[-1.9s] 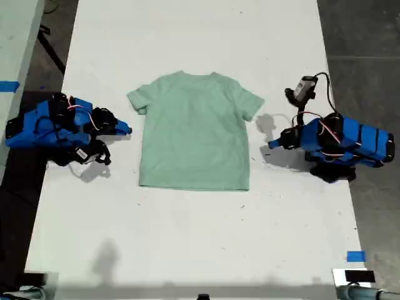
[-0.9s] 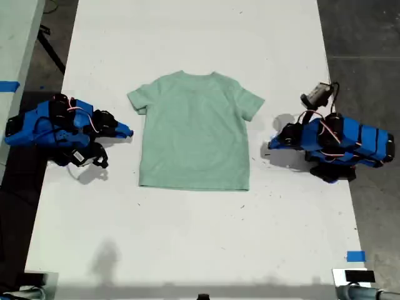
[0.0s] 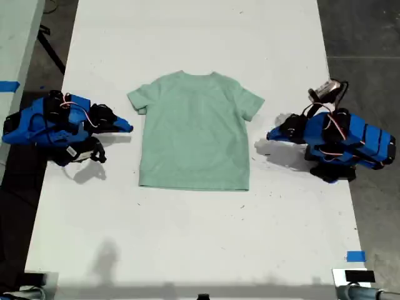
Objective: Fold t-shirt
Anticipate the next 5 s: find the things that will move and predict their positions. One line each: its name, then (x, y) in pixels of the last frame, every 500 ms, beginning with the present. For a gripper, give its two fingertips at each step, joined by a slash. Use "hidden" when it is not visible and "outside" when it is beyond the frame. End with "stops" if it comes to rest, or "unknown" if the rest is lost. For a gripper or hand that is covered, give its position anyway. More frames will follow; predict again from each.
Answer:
robot's left gripper: (129, 130)/(129, 130) (128, 100)/(128, 100) (124, 73)/(128, 71) (124, 75)/(140, 70) (127, 77)/(143, 72) (127, 77)/(143, 72) (127, 78)/(143, 73) (128, 78)/(144, 74) (129, 80)/(145, 76) (136, 85)/(152, 82) (141, 93)/(157, 90)
robot's right gripper: (270, 136)/(270, 136) (273, 102)/(273, 102) (272, 75)/(272, 75) (273, 89)/(256, 86) (270, 104)/(254, 103) (270, 103)/(269, 103) (263, 90)/(262, 90) (232, 85)/(232, 85) (213, 84)/(201, 80) (238, 63)/(230, 59) (243, 78)/(236, 76)

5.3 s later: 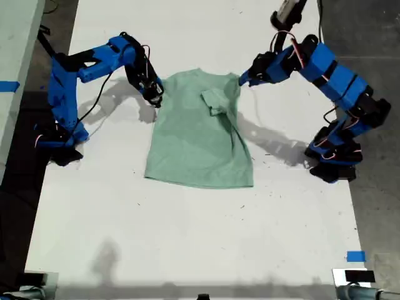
robot's left gripper: (145, 93)/(159, 91) (144, 82)/(145, 81) (156, 73)/(157, 73) (193, 76)/(207, 75) (169, 77)/(184, 79) (147, 143)/(160, 149) (147, 150)/(161, 155) stops
robot's right gripper: (251, 82)/(245, 80) (261, 88)/(255, 86) (261, 90)/(256, 88) (265, 96)/(260, 93) (259, 111)/(253, 110) (258, 140)/(244, 142) (254, 148)/(240, 150) (247, 153)/(246, 153) (248, 144)/(248, 144) (212, 154)/(212, 154) (219, 130)/(205, 132)

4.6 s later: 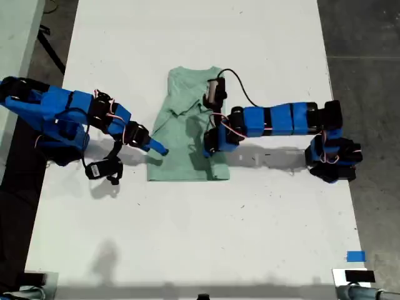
robot's left gripper: (149, 151)/(163, 155) (147, 154)/(161, 158) (143, 162)/(158, 164) (141, 156)/(141, 156) (151, 148)/(152, 148) (185, 160)/(185, 160) (194, 152)/(209, 157) (152, 156)/(166, 160) (157, 172)/(172, 176) (164, 179)/(178, 183) (170, 178)/(182, 181)
robot's right gripper: (210, 153)/(208, 154) (222, 127)/(208, 128) (226, 127)/(215, 129) (233, 129)/(223, 130) (235, 130)/(225, 131) (239, 130)/(230, 130) (240, 131)/(232, 131) (253, 147)/(246, 147) (247, 163)/(230, 165) (234, 172)/(217, 175) (230, 176)/(214, 179)

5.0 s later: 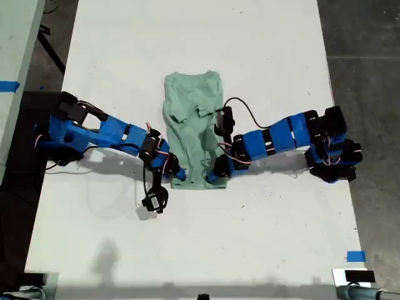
mint green t-shirt: (196, 131) (194, 129) (193, 127) (191, 125) (189, 119) (188, 115) stops
robot's left gripper: (170, 178)/(182, 181) (172, 181)/(172, 181) (165, 195)/(166, 195) (173, 146)/(174, 146) (169, 102)/(170, 102) (166, 89)/(179, 87) (137, 67)/(149, 61) (125, 114)/(125, 114) (126, 128)/(126, 128) stops
robot's right gripper: (230, 176)/(214, 179) (226, 178)/(225, 178) (225, 188)/(224, 189) (218, 142)/(217, 142) (210, 107)/(209, 107) (220, 94)/(209, 93) (258, 65)/(245, 60) (279, 124)/(279, 124) (245, 123)/(245, 123) (200, 130)/(200, 130) (204, 87)/(203, 87)

